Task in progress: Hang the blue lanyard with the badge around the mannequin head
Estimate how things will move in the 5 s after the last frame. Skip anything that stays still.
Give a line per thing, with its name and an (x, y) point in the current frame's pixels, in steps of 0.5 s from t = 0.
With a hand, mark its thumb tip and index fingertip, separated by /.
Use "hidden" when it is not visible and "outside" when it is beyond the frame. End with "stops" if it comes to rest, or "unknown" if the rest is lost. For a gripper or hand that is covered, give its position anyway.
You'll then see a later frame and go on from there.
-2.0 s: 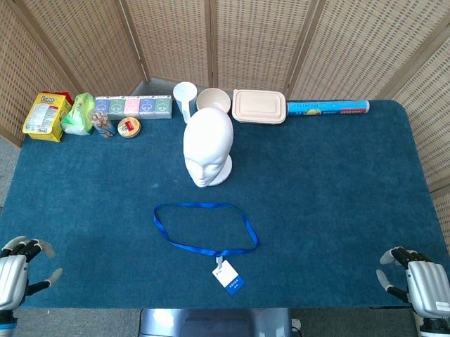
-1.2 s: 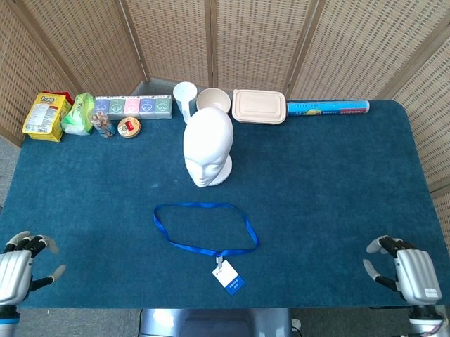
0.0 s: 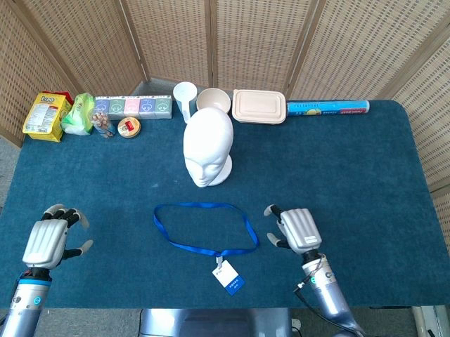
left robot hand: (92, 242)/(87, 227) (100, 235)/(96, 221) (102, 234)/(98, 219) (102, 234)/(98, 219) (101, 233)/(96, 219) (101, 233)/(97, 219) (103, 233)/(100, 219) stops
right robot hand: (268, 234)/(265, 215) (253, 234)/(251, 215) (246, 228)/(244, 210) (238, 224)/(236, 207) (234, 221)/(234, 204) (240, 217)/(240, 204) (246, 214)/(246, 206) (249, 214)/(249, 208) stops

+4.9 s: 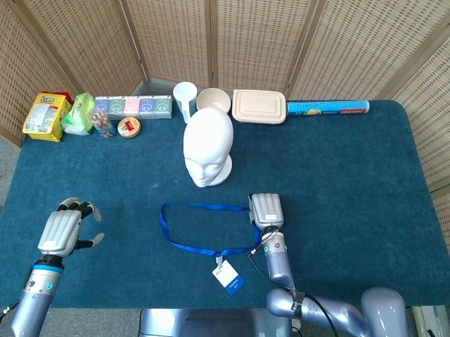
left robot hand: (103, 234)/(100, 221) (108, 232)/(105, 218) (125, 226)/(125, 211) (149, 219)/(150, 208) (162, 214)/(162, 204) (168, 211)/(168, 201) (169, 210)/(169, 201) (169, 211)/(168, 201) (166, 209)/(164, 200) stops

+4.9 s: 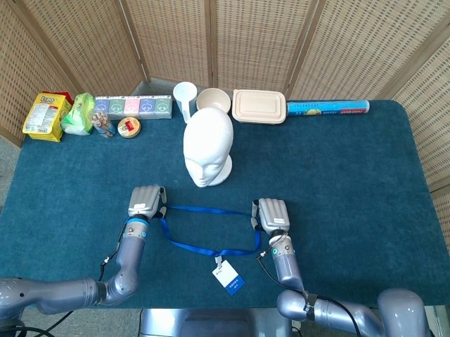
blue lanyard with badge: (214, 245) (214, 245) (214, 244) (211, 236) (207, 211) (202, 184) (198, 176) (195, 167) (196, 159) (200, 150) (202, 143)
left robot hand: (165, 208)/(165, 203) (166, 209)/(165, 206) (166, 207)/(165, 204) (159, 197)/(159, 193) (151, 181)/(153, 176) (142, 163)/(143, 158) (136, 151)/(137, 147) (136, 141)/(137, 136) (144, 128)/(144, 123) (149, 115)/(148, 111) (151, 106)/(151, 101)
right robot hand: (252, 218)/(254, 215) (252, 218)/(254, 215) (251, 218)/(252, 215) (248, 210)/(250, 206) (254, 194)/(256, 190) (263, 177)/(265, 172) (257, 167)/(259, 162) (247, 157)/(249, 152) (243, 142)/(245, 138) (246, 127)/(249, 124) (249, 115)/(252, 112)

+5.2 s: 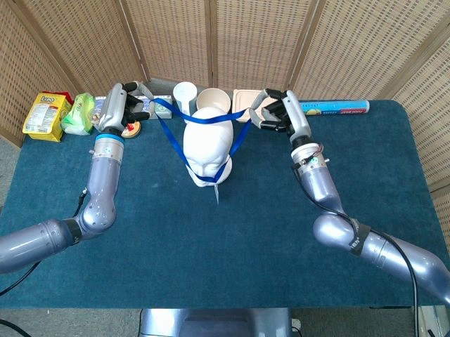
blue lanyard with badge: (203, 141) (207, 140) (206, 139) (202, 137) (206, 139) (211, 141) (209, 143) (212, 171) (212, 178) stops
left robot hand: (153, 103)/(153, 98) (160, 103)/(159, 98) (159, 100)/(158, 96) (154, 98)/(153, 93) (160, 103)/(159, 99) (169, 107)/(167, 104) (169, 109)/(164, 104) (174, 121)/(161, 91) (168, 133)/(154, 94) (135, 166)/(124, 125) (87, 210)/(79, 170)
right robot hand: (250, 110)/(252, 107) (251, 107)/(253, 104) (250, 104)/(252, 101) (249, 100)/(251, 98) (250, 103)/(252, 100) (251, 107)/(253, 105) (250, 109)/(253, 106) (250, 113)/(250, 107) (254, 114)/(253, 109) (283, 133)/(283, 128) (327, 180)/(329, 174)

